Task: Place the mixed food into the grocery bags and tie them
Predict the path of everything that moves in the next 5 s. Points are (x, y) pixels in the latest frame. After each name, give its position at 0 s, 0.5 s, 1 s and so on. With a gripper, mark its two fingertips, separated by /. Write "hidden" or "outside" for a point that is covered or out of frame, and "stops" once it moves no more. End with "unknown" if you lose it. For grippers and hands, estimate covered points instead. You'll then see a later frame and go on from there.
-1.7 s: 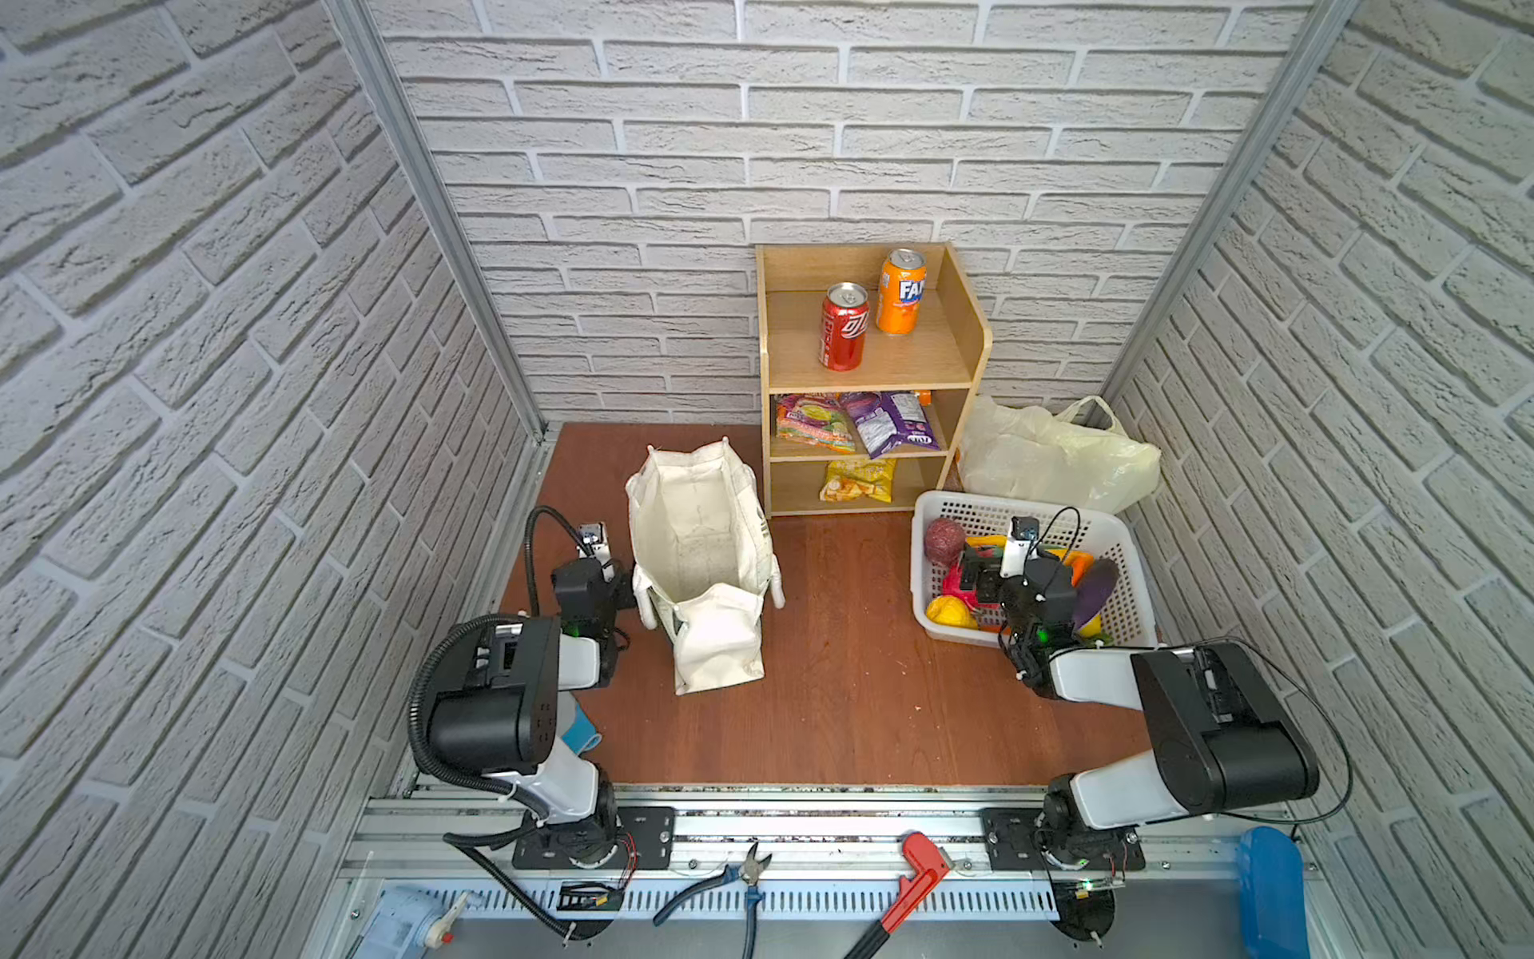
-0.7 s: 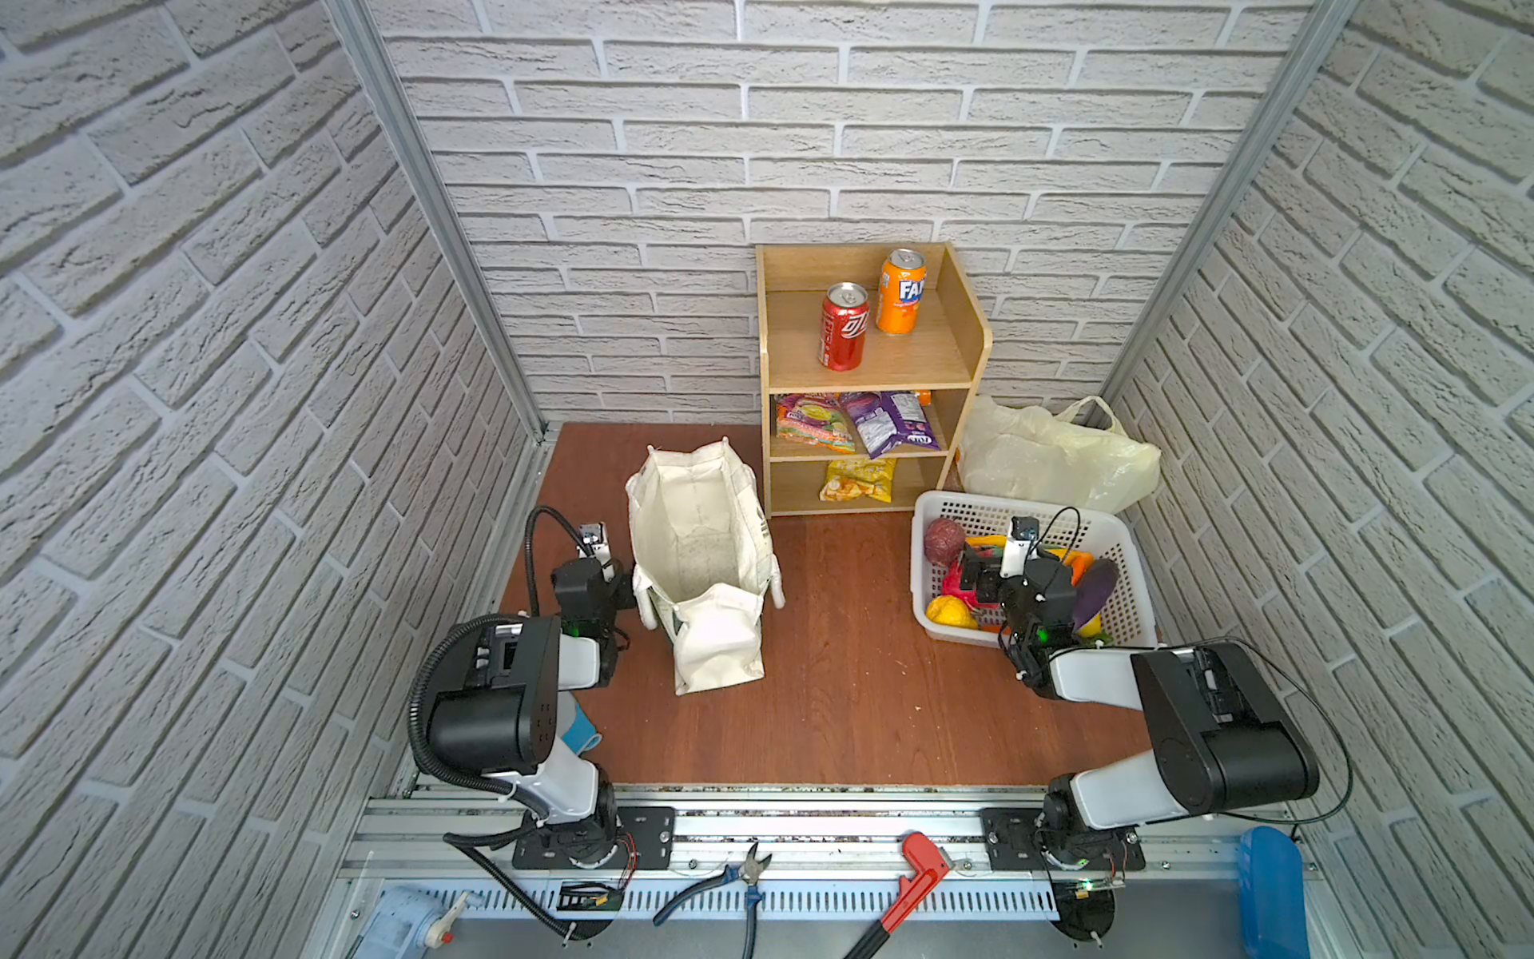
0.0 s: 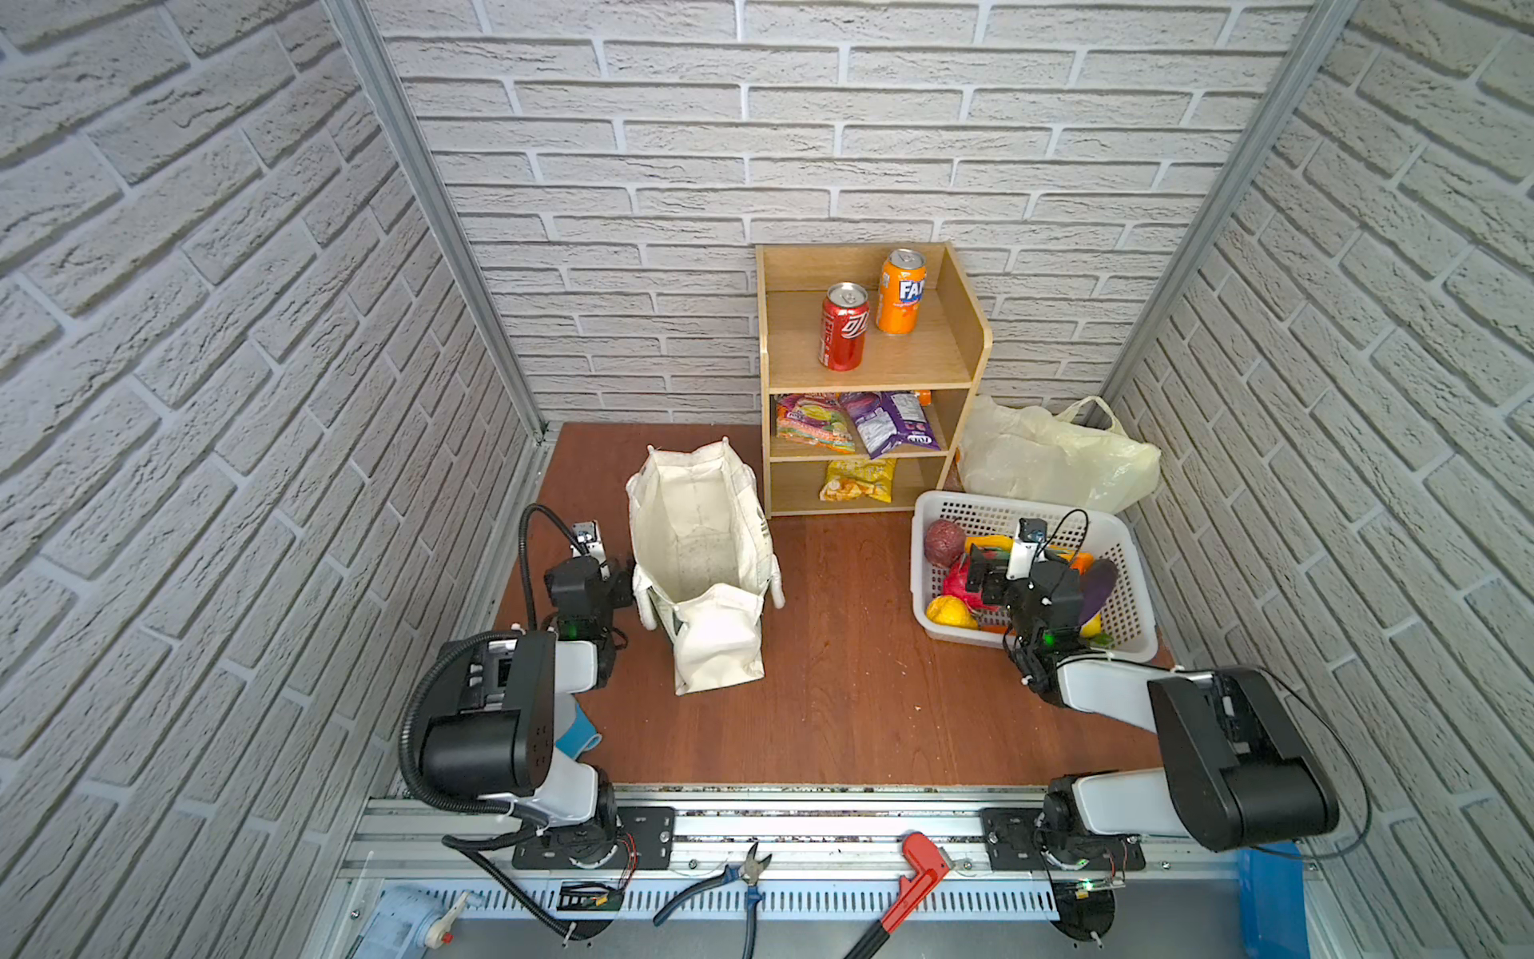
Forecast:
cream canvas tote bag: (702, 563) (702, 563) (702, 563) (702, 563) (705, 563) (721, 563) (731, 565) stops
robot's left gripper: (570, 564)/(627, 556) (514, 543)/(573, 514) (489, 514)/(552, 475) (593, 519)/(658, 503) (604, 526)/(653, 515) (652, 523)/(653, 523) (671, 524)/(672, 523) (688, 521)/(689, 521) (701, 519)/(701, 519) stops
robot's right gripper: (972, 548)/(1030, 549) (1009, 503)/(1071, 520) (947, 473)/(989, 476) (777, 504)/(818, 495) (736, 523)/(760, 515) (775, 525)/(777, 524) (777, 530)/(801, 522) (841, 384)/(893, 376) (822, 352)/(879, 338) (823, 332)/(879, 321) (821, 321)/(871, 311)

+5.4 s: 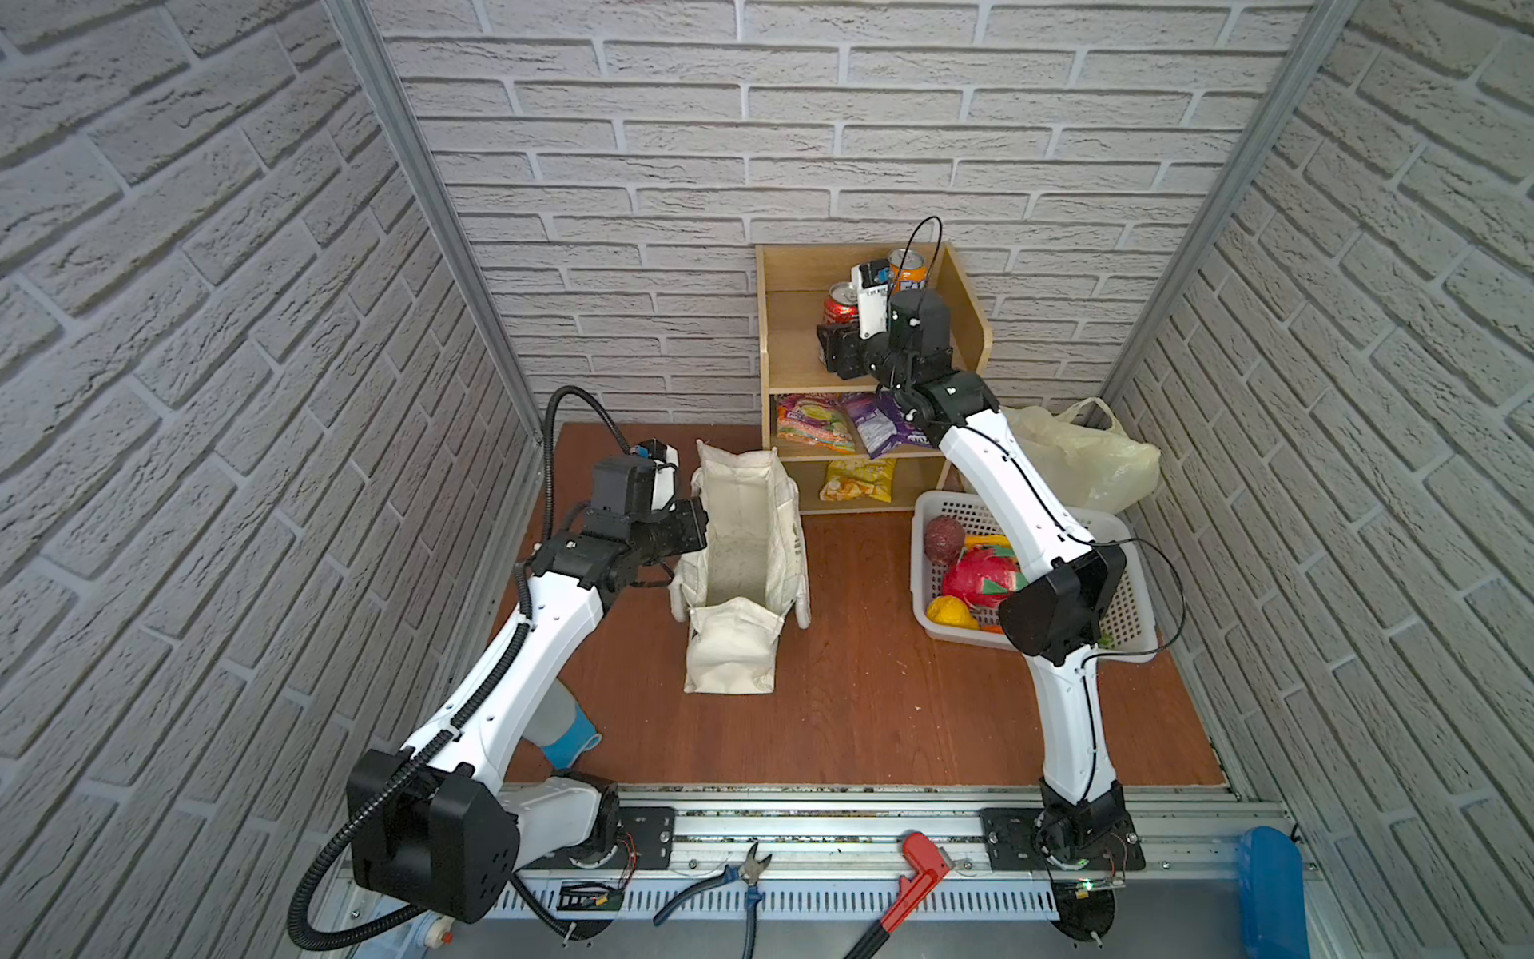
red cola can: (844, 326) (842, 340) (824, 386) (758, 487) (730, 519) (729, 523) hidden hidden (738, 544) stops
robot's right gripper: (820, 328)/(858, 320) (818, 342)/(856, 333) (801, 401)/(838, 384) (727, 505)/(760, 485) (714, 534)/(746, 513) (715, 534)/(748, 515) (718, 535)/(751, 520) (717, 540)/(751, 524) (709, 541)/(749, 522) (717, 502)/(759, 482) (813, 492)/(854, 486)

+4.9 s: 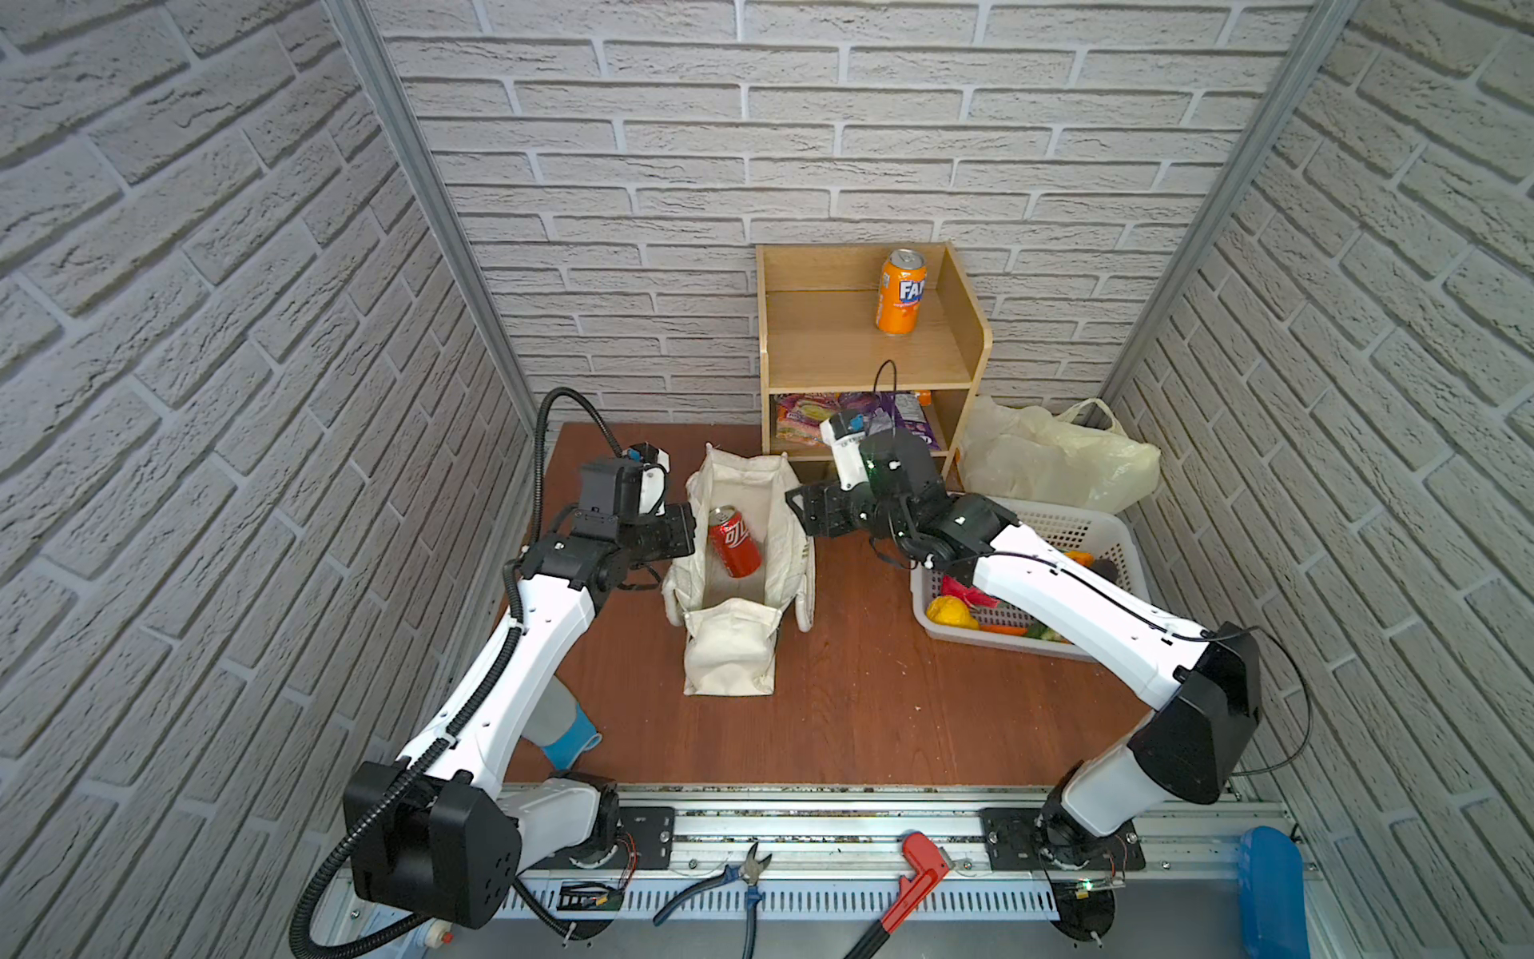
purple snack packet: (889, 422) (889, 422) (888, 421) (885, 420) (891, 428) (899, 439) (839, 475) (779, 511) (738, 571) hidden hidden
robot's right gripper: (788, 495)/(831, 484) (881, 473)/(912, 485) (884, 447)/(906, 469) (877, 429)/(895, 452) (881, 436)/(885, 442) (898, 453)/(899, 455) (889, 481)/(891, 483) (797, 508)/(799, 508) (739, 565)/(742, 563) (725, 617)/(727, 614) (728, 627)/(731, 625)

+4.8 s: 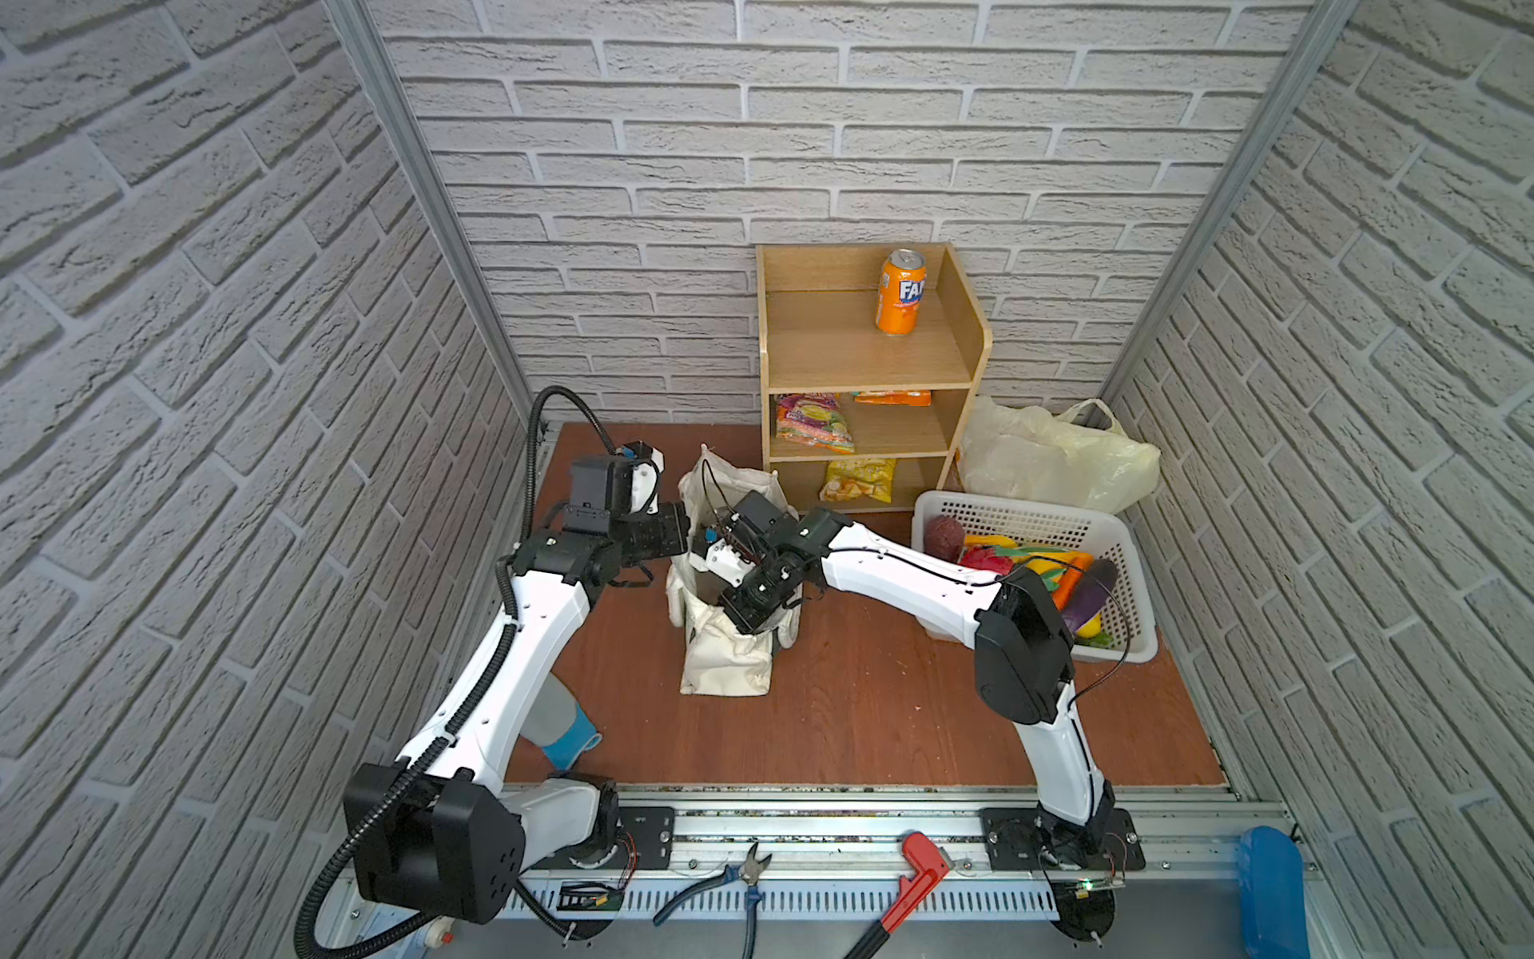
robot's right gripper: (722, 628)/(724, 626) (735, 631)/(754, 618) (761, 576)/(785, 561) (857, 475)/(884, 482) (827, 452)/(844, 471) (812, 433)/(824, 456) (800, 429)/(809, 453) (799, 419)/(803, 443) (801, 428)/(801, 433) (813, 434)/(813, 435) (833, 457)/(833, 458)

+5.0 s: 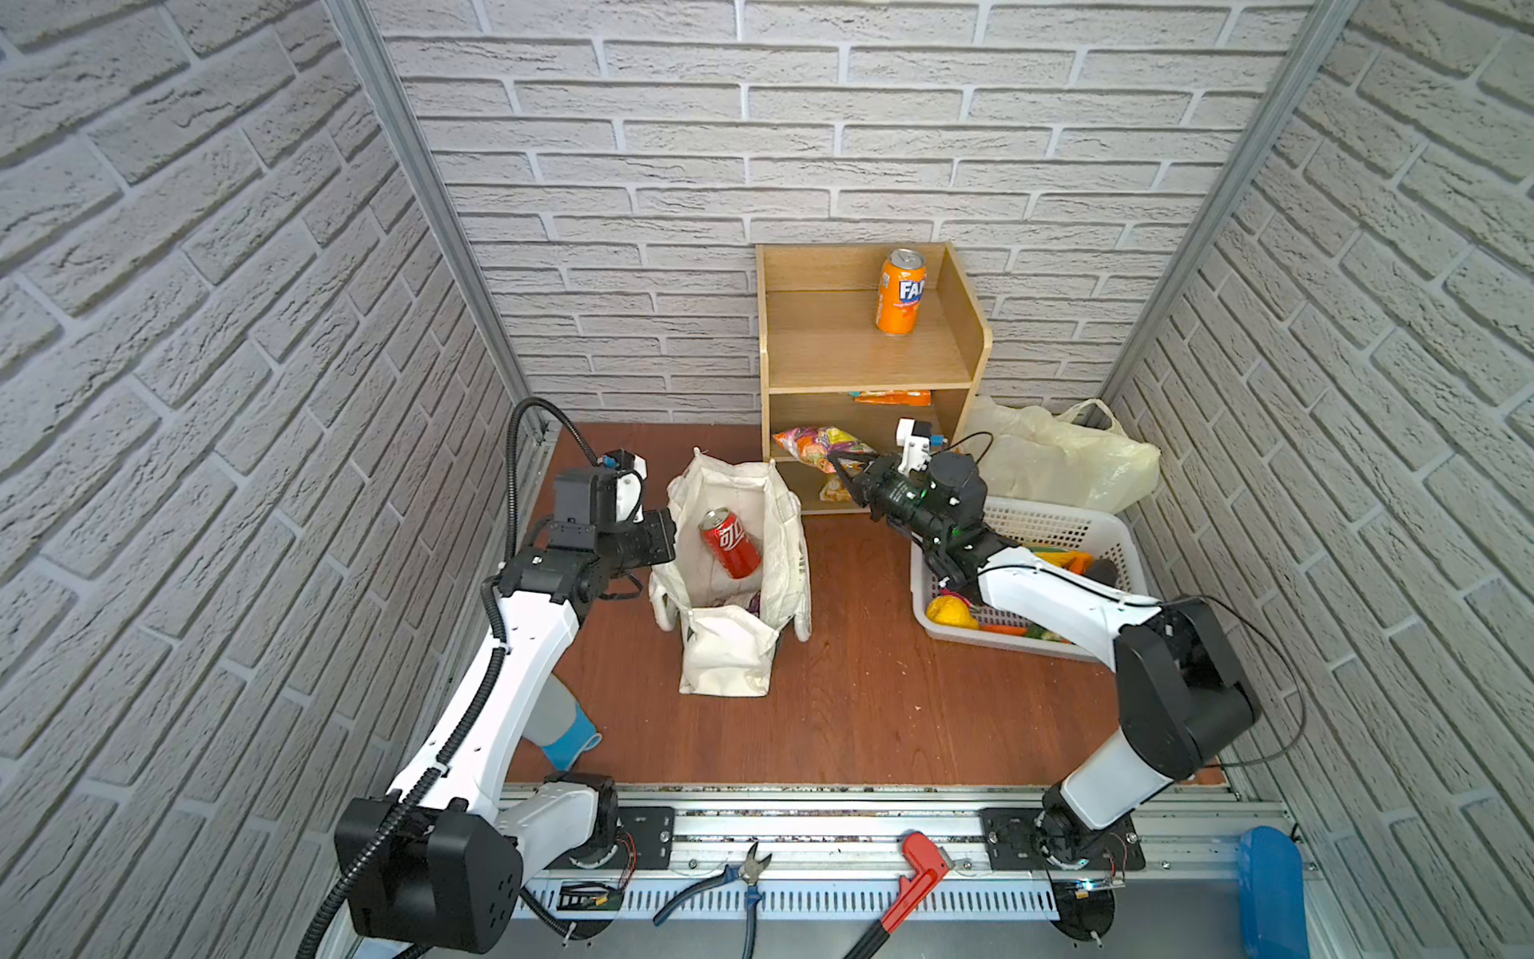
cream canvas tote bag: (733, 571) (733, 571) (733, 571) (733, 571) (733, 571) (741, 573) (741, 573) (738, 571) (734, 571) (666, 569) (615, 547)
red cola can: (731, 542) (731, 542) (731, 542) (731, 542) hidden hidden (731, 542) (731, 542) (729, 542) (667, 551) (619, 540)
pink and yellow snack packet: (825, 448) (834, 467) (781, 520) (736, 563) (729, 583) (736, 583) (741, 585) (741, 585) (737, 585) (686, 577) (641, 558)
robot's left gripper: (674, 529)/(675, 528) (673, 528)/(673, 528) (673, 527)/(673, 527) (673, 527)/(674, 527) (676, 526)/(677, 526) (676, 526)/(677, 526) (676, 526)/(677, 526) (675, 526)/(675, 526) (673, 527)/(673, 527) (573, 512)/(574, 512) (531, 494)/(531, 494)
robot's right gripper: (831, 454)/(831, 455) (854, 470)/(854, 470) (779, 532)/(780, 532) (735, 573)/(736, 572) (718, 610)/(719, 609) (740, 621)/(748, 616) (744, 609)/(774, 592) (793, 540)/(833, 524) (799, 564)/(804, 563) (743, 550)/(744, 549) (675, 521)/(677, 520)

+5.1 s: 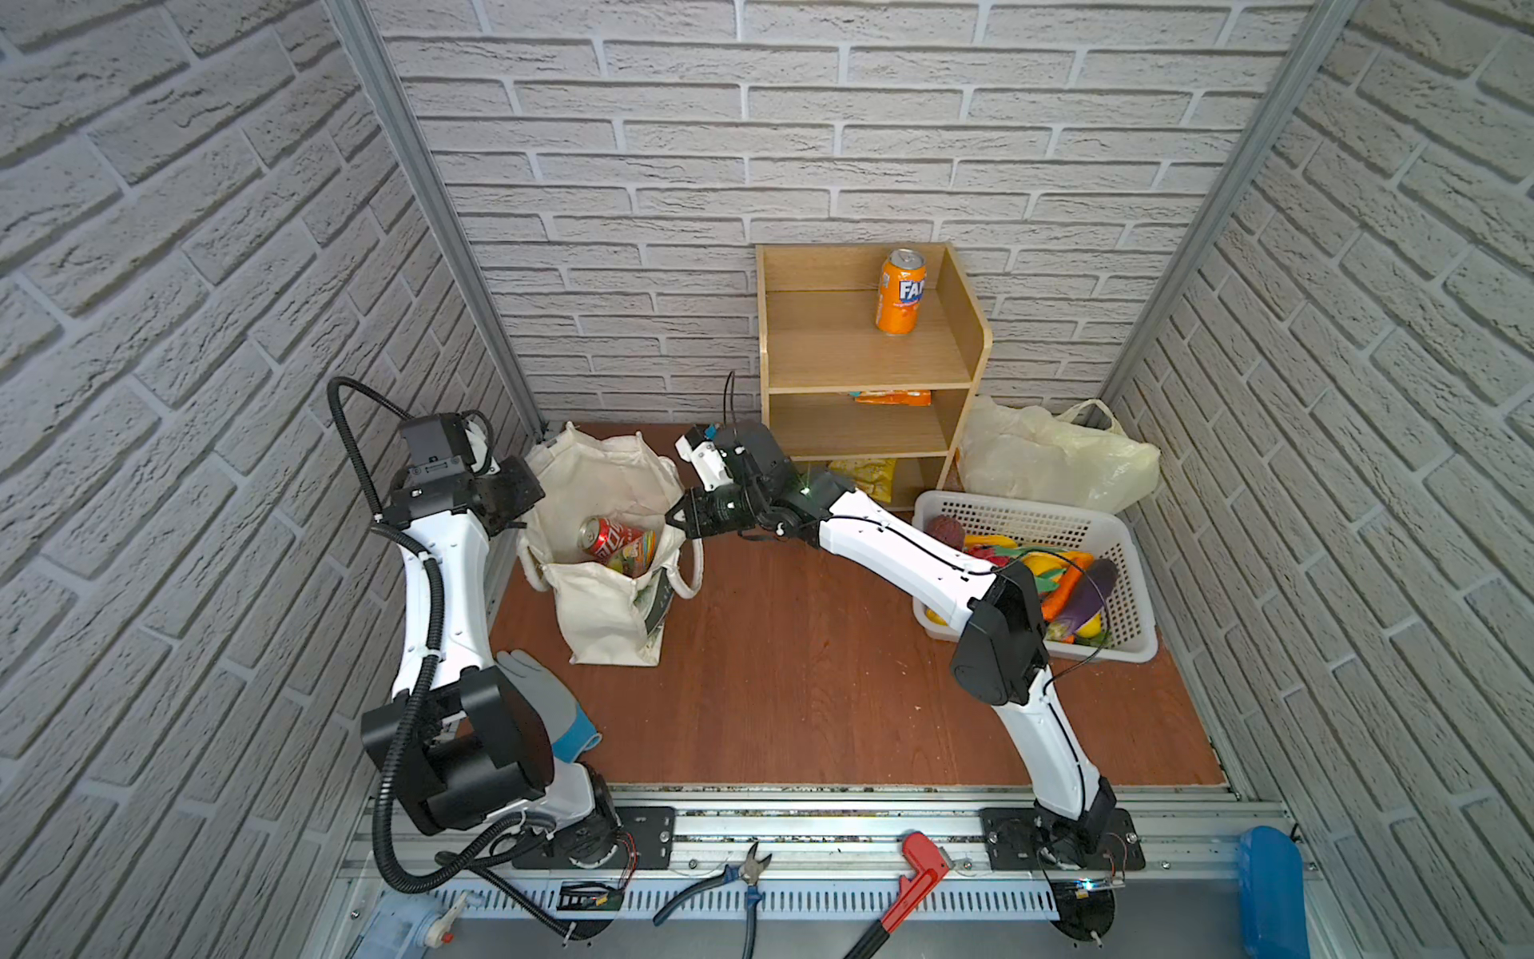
pale yellow plastic bag: (1055, 456) (1055, 456) (1055, 456) (1055, 456) (1055, 456) (1055, 456) (1055, 456) (1055, 453) (1066, 422) (1067, 415) (1031, 501)
robot's left gripper: (526, 490)/(527, 489) (497, 492)/(522, 476) (479, 473)/(524, 441) (590, 494)/(642, 469) (739, 542)/(796, 542) (780, 543)/(834, 547) (798, 545)/(850, 548) (805, 543)/(856, 546) (807, 539)/(858, 542) (785, 525)/(839, 531) (764, 534)/(820, 540)
robot's right gripper: (669, 515)/(671, 515) (653, 506)/(684, 501) (754, 468)/(788, 463) (936, 450)/(971, 462) (1056, 463)/(1093, 492) (1094, 472)/(1133, 507) (1095, 466)/(1133, 501) (1103, 478)/(1107, 481) (1120, 427)/(1121, 428) (1137, 443)/(1139, 444) (1071, 547)/(1072, 548)

